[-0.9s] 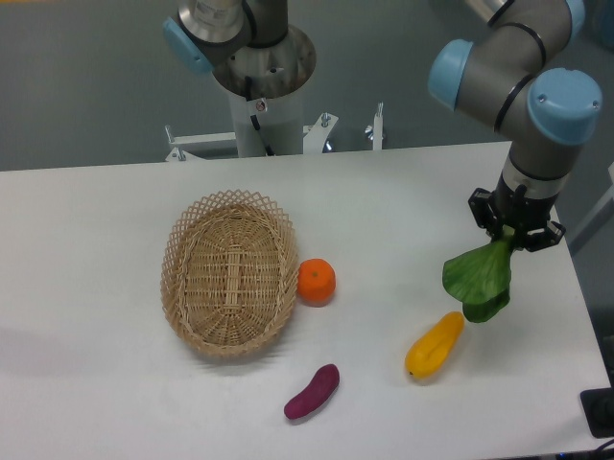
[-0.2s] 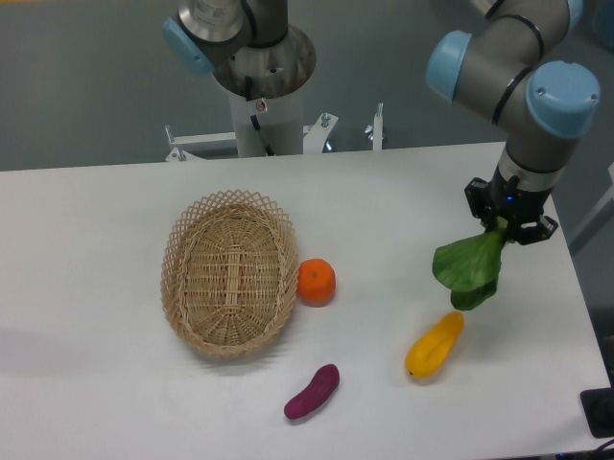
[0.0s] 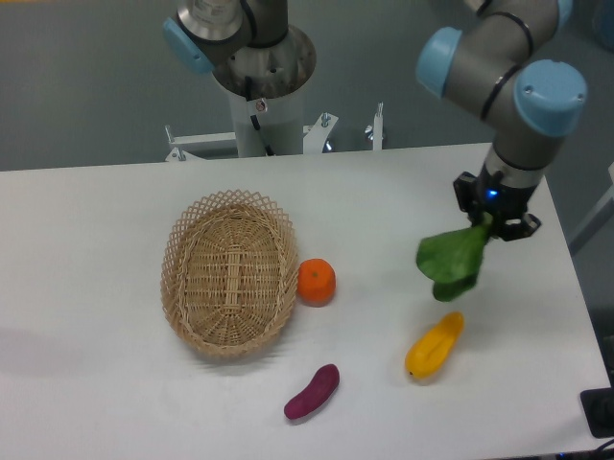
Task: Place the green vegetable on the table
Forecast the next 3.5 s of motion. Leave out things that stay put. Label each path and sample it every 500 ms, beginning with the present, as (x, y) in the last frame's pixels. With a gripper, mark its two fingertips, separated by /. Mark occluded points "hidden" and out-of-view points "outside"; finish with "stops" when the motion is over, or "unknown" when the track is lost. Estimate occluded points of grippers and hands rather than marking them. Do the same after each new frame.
green bok choy: (458, 256) (403, 231) (356, 213) (340, 226) stops
gripper: (488, 238)/(480, 232) (423, 215)/(417, 208) (384, 205)/(379, 197) (374, 210)/(359, 184) (387, 217)/(362, 177) (429, 231)/(398, 192) (500, 256)/(459, 219) (557, 270)/(509, 236)

